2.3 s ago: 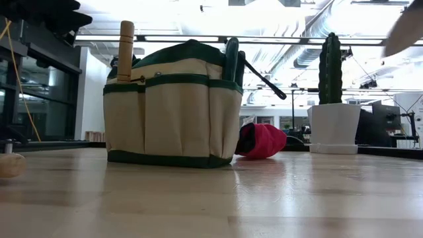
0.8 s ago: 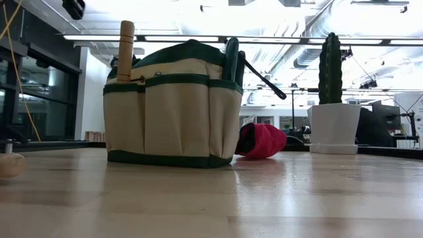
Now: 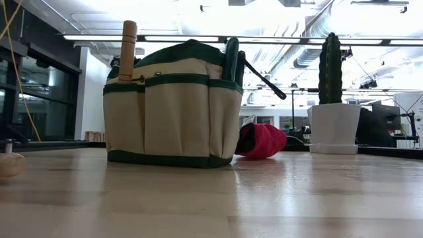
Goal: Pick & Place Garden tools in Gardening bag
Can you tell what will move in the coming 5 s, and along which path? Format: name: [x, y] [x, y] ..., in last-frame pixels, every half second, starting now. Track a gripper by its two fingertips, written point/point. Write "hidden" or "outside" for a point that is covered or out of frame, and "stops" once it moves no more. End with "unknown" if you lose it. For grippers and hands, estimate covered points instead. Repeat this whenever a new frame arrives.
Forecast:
metal trowel with wooden handle: hidden [168, 3] [167, 3] [165, 2] [163, 3] [154, 2] hidden hidden hidden hidden hidden

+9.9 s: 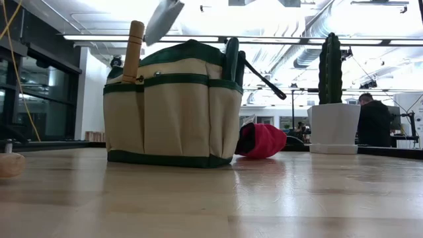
beige and green canvas gardening bag: [173, 107] [173, 107] [173, 108] [174, 109] [173, 109] [173, 110] [170, 109] [164, 106] stops
metal trowel with wooden handle: [169, 9] [181, 28] [183, 38] [185, 48] [181, 64] [180, 71] [172, 67] [167, 57] [162, 57] stops
garden tool with grooved wooden handle: [130, 73] [130, 73] [130, 73] [131, 73] [129, 73] [131, 74] [126, 70] [114, 63] stops
robot's right gripper: outside outside outside outside/[204, 1] [190, 22]/[194, 28] [185, 36]/[189, 41] [176, 22]/[180, 31] [181, 10]/[185, 26] outside/[197, 11] [256, 29]/[256, 35] [258, 44]/[259, 49]

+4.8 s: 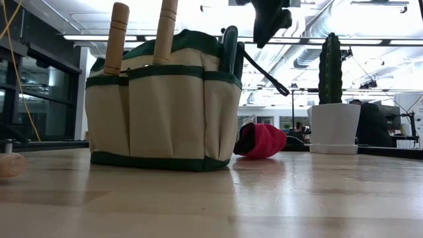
red gardening gloves: [259, 141] [259, 141] [259, 141] [259, 141] [259, 141] [260, 141] [262, 140] [266, 128] [264, 80] [235, 26] [195, 12]
robot's right gripper: [257, 42]/[260, 47] [259, 50]/[259, 56] [266, 85]/[264, 89] [266, 106]/[257, 106] [266, 127]/[247, 122] [273, 152]/[254, 145] [266, 152]/[260, 149] [264, 143]/[265, 144] [265, 84]/[267, 86] [228, 13]/[229, 16] [176, 13]/[178, 16]

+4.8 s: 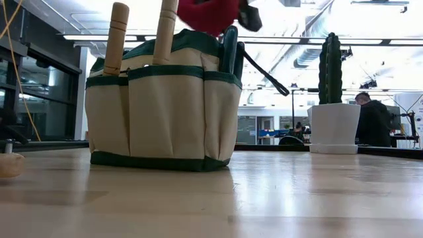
red gardening gloves: [207, 11] [178, 13] [171, 32] [176, 51] [179, 54] [180, 47] [180, 41] [176, 45] hidden hidden hidden
robot's right gripper: [197, 7]/[198, 10] [165, 16]/[167, 19] [157, 39]/[160, 42] [178, 68]/[180, 70] [176, 66]/[180, 71] [172, 38]/[185, 59] [170, 30]/[182, 55] [170, 32]/[182, 56] [181, 39]/[194, 67] [185, 28]/[198, 55] [226, 51]/[245, 71]

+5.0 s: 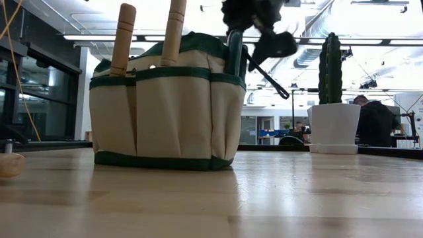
beige and green canvas gardening bag: [168, 105] [168, 105] [168, 105] [168, 105] [168, 105] [168, 105] [168, 105] [168, 105] [166, 107] [159, 109] [147, 108]
metal trowel with wooden handle: [170, 58] [170, 58] [170, 58] [170, 58] [170, 58] [170, 58] [170, 58] [170, 59] [177, 66] [188, 71] [194, 74]
garden tool with grooved wooden handle: [120, 63] [120, 63] [120, 63] [120, 63] [120, 63] [120, 63] [120, 63] [120, 63] [126, 65] [135, 65] [149, 62]
robot's left gripper: outside outside [136, 25]/[134, 20] [135, 55]/[135, 55] [130, 98]/[130, 98] [134, 118]/[134, 118] [138, 133]/[138, 133] [137, 136]/[137, 136] [127, 128]/[127, 128] [111, 130]/[111, 130] [84, 133]/[84, 133]
robot's right gripper: [229, 50]/[249, 70] [282, 46]/[293, 57] [317, 37]/[317, 37] [365, 72]/[365, 72] [314, 63]/[314, 63] [280, 80]/[280, 80] [210, 119]/[210, 119] [198, 151]/[198, 151] [212, 164]/[212, 164] [222, 171]/[222, 171] [227, 173]/[227, 173]

